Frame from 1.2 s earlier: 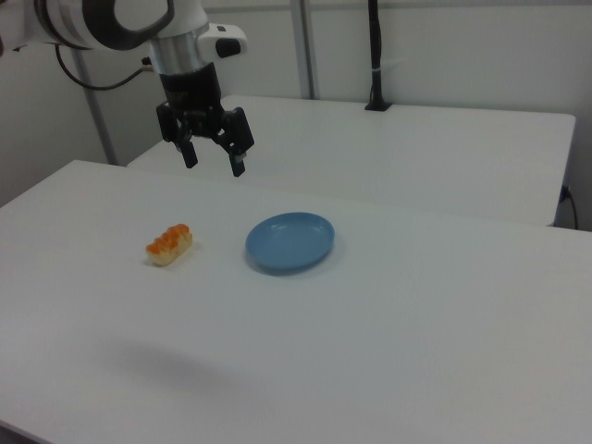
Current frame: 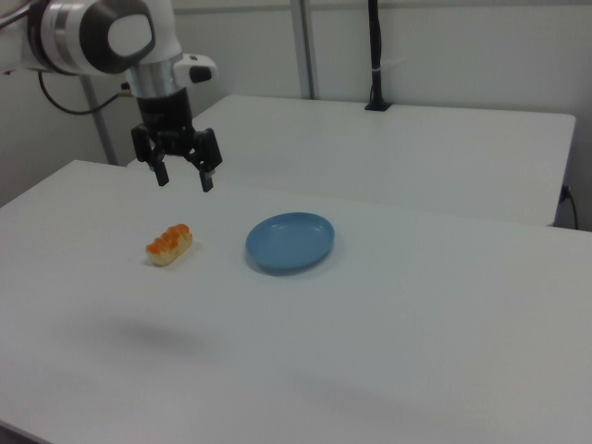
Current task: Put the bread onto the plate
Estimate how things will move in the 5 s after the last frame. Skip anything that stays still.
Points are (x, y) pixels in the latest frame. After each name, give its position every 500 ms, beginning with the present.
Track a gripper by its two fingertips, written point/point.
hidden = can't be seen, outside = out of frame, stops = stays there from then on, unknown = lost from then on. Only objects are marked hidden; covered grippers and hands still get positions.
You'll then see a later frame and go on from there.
orange-topped bread: (169, 245) (169, 245) (169, 245) (169, 245) (169, 245) (191, 228) (230, 214) (275, 214) (286, 226) (291, 235) (293, 239)
gripper: (208, 188)/(167, 183) (189, 205)/(154, 198) (182, 236)/(155, 227) (175, 238)/(150, 228) (179, 247)/(154, 239) (177, 246)/(166, 242) (242, 209)/(233, 207) (278, 222)/(267, 220) (288, 240)/(277, 238) (299, 242)/(271, 236) (304, 219)/(270, 214)

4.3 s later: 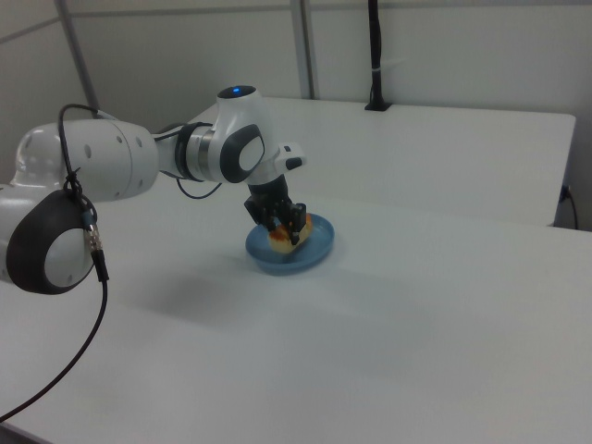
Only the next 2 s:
gripper: (294, 243)/(277, 239) (304, 238)/(271, 233) (285, 184)/(250, 177) (252, 149)/(216, 137) (240, 156)/(203, 145)

